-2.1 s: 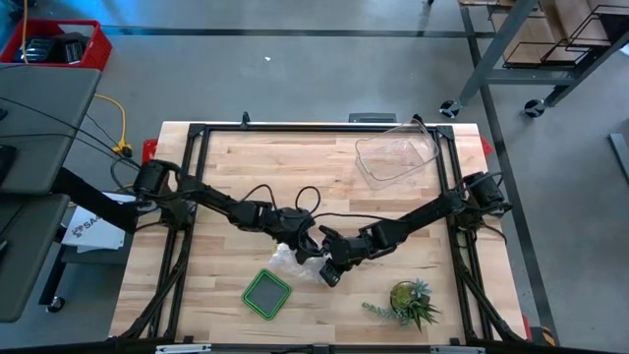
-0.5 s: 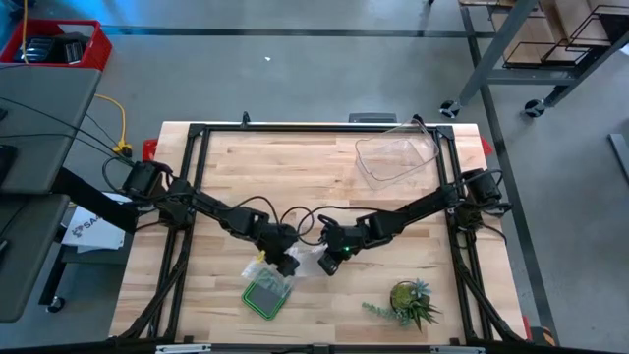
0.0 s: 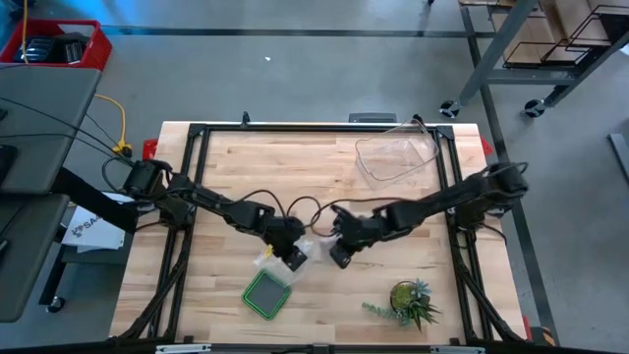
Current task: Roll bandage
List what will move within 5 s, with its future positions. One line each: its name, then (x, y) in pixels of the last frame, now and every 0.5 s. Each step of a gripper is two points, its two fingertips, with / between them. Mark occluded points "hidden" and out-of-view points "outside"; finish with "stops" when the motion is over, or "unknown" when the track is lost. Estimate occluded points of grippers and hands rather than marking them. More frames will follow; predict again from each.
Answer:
white bandage roll: (320, 251) (336, 231) (352, 211) (358, 213) (359, 212) (360, 214) (365, 219) (368, 218) (370, 213) (371, 208) (373, 206)
clear plastic bag: (292, 260) (316, 231) (340, 203) (350, 201) (351, 206) (356, 215) (362, 224) (366, 221) (367, 214) (369, 209) (370, 206)
robot's left gripper: (299, 262)/(299, 262) (335, 223)/(335, 223) (351, 208)/(351, 208) (356, 210)/(356, 210) (360, 225)/(360, 225) (368, 230)/(368, 230) (376, 240)/(376, 240) (384, 236)/(384, 236) (384, 235)/(384, 235) (379, 213)/(379, 213) (376, 213)/(376, 213)
robot's right gripper: (332, 252)/(333, 250) (358, 220)/(359, 218) (349, 211)/(351, 210) (358, 214)/(360, 213) (350, 214)/(351, 212) (353, 222)/(355, 221) (357, 231)/(358, 230) (363, 225)/(364, 224) (362, 227)/(368, 221) (355, 210)/(359, 207) (350, 207)/(353, 204)

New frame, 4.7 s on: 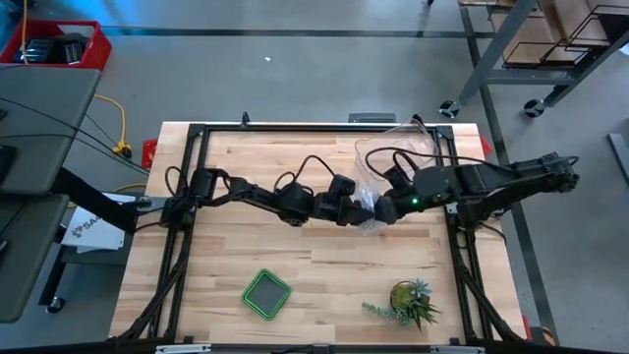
white bandage roll: (371, 206) (373, 205) (377, 205) (383, 206) (385, 207) (386, 207) (388, 207) (394, 200) stops
robot's left gripper: (377, 213)/(377, 213) (374, 215)/(374, 215) (373, 221)/(373, 221) (383, 234)/(383, 234) (380, 233)/(380, 232) (379, 225)/(378, 225) (377, 224)/(377, 224) (377, 221)/(377, 221) (379, 216)/(379, 216) (370, 225)/(369, 224) (363, 209)/(364, 209)
robot's right gripper: (352, 212)/(356, 209) (349, 204)/(351, 202) (356, 207)/(357, 205) (370, 205)/(370, 204) (374, 209)/(376, 207) (379, 207)/(381, 206) (382, 206)/(384, 204) (387, 200)/(389, 198) stops

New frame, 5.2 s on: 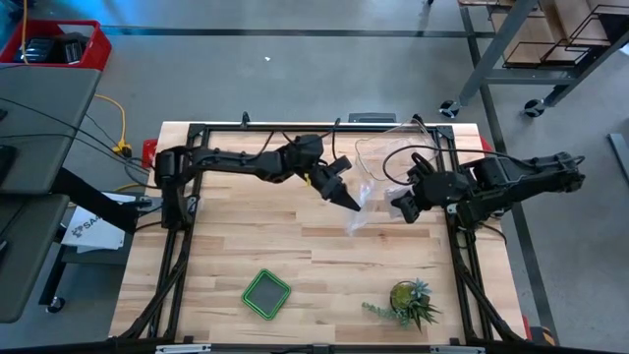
white bandage roll: (397, 201) (384, 208) (356, 217) (330, 221) (332, 230) (338, 240) (345, 244) stops
clear plastic bag: (362, 206) (343, 188) (317, 205) (286, 217) (283, 214) (284, 210) (289, 193) (298, 152) (305, 140) stops
robot's left gripper: (360, 209)/(360, 209) (342, 205)/(342, 205) (316, 229)/(316, 229) (277, 216)/(277, 216) (274, 217)/(274, 217) (280, 215)/(280, 215) (285, 186)/(285, 186) (291, 135)/(291, 135) (300, 128)/(300, 128) (299, 125)/(299, 125) (289, 111)/(289, 111)
robot's right gripper: (392, 203)/(394, 201) (380, 208)/(382, 206) (366, 217)/(367, 215) (323, 223)/(324, 222) (323, 245)/(326, 245) (330, 248)/(342, 242) (337, 229)/(347, 221) (314, 184)/(323, 170) (312, 165)/(323, 147) (311, 163)/(312, 161) (320, 173)/(320, 173)

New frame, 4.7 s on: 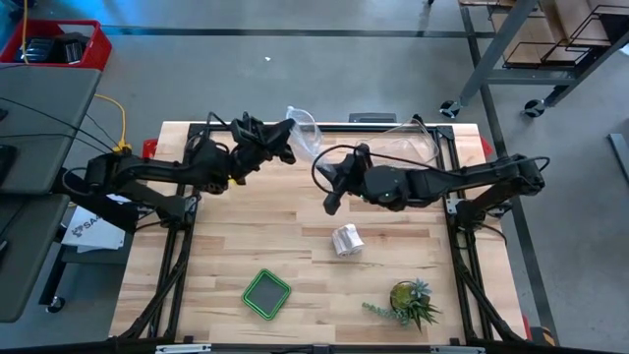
clear plastic bag: (304, 135) (308, 141) (311, 144) (311, 134) (311, 124) (311, 118) (311, 119) (316, 141) (312, 176) (314, 174) (324, 177)
robot's left gripper: (294, 119)/(294, 119) (291, 115)/(291, 115) (303, 119)/(303, 119) (304, 106)/(304, 106) (312, 109)/(312, 109) (311, 109)/(311, 109) (302, 95)/(302, 95) (314, 152)/(314, 152) (319, 182)/(319, 182) (319, 186)/(319, 186) (314, 174)/(314, 174)
robot's right gripper: (317, 165)/(317, 165) (323, 177)/(324, 177) (330, 181)/(335, 172) (320, 166)/(328, 155) (318, 155)/(328, 145) (323, 146)/(324, 145) (324, 160)/(324, 160) (337, 168)/(340, 162) (341, 165)/(349, 159) (328, 172)/(334, 167) (344, 178)/(344, 178)

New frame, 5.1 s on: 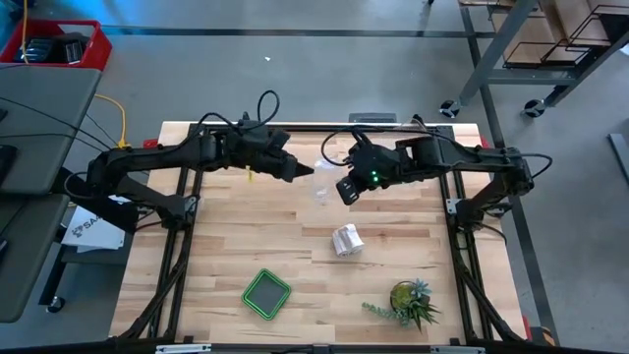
clear plastic bag: (325, 178) (324, 187) (322, 192) (297, 192) (282, 201) (276, 210) (283, 215) (283, 216) (294, 213) (308, 212) (317, 211)
robot's left gripper: (313, 170)/(313, 170) (303, 185)/(303, 185) (299, 185)/(299, 185) (288, 172)/(288, 172) (275, 190)/(275, 190) (268, 204)/(268, 204) (283, 210)/(283, 210) (273, 206)/(273, 206) (294, 211)/(294, 211) (308, 210)/(308, 210) (314, 206)/(314, 206)
robot's right gripper: (345, 180)/(345, 180) (342, 174)/(342, 174) (340, 174)/(340, 174) (343, 178)/(343, 178) (347, 216)/(351, 211) (377, 238)/(386, 228) (363, 241)/(372, 237) (359, 238)/(368, 234) (329, 223)/(337, 224) (317, 215)/(324, 218) (318, 207)/(326, 212)

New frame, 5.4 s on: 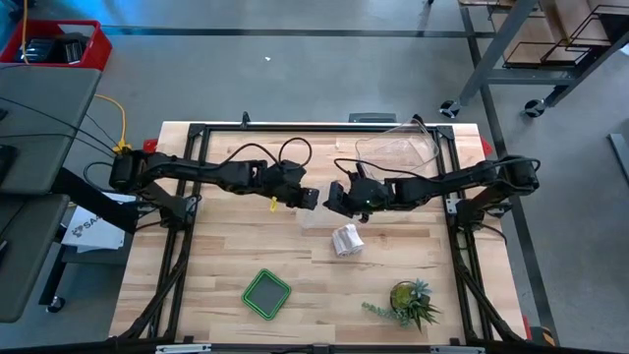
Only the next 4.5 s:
clear plastic bag: (321, 207) (323, 202) (329, 205) (334, 208) (338, 211) stops
robot's left gripper: (316, 202)/(316, 202) (310, 187)/(310, 187) (317, 193)/(317, 193) (313, 194)/(313, 194) (324, 208)/(324, 208) stops
robot's right gripper: (323, 204)/(328, 207) (339, 203)/(339, 204) (340, 196)/(340, 196) (350, 204)/(350, 204) (350, 209)/(350, 209) (351, 213)/(351, 213) (347, 211)/(351, 213) (350, 207)/(358, 209) (355, 232)/(362, 232) (352, 238)/(360, 238)

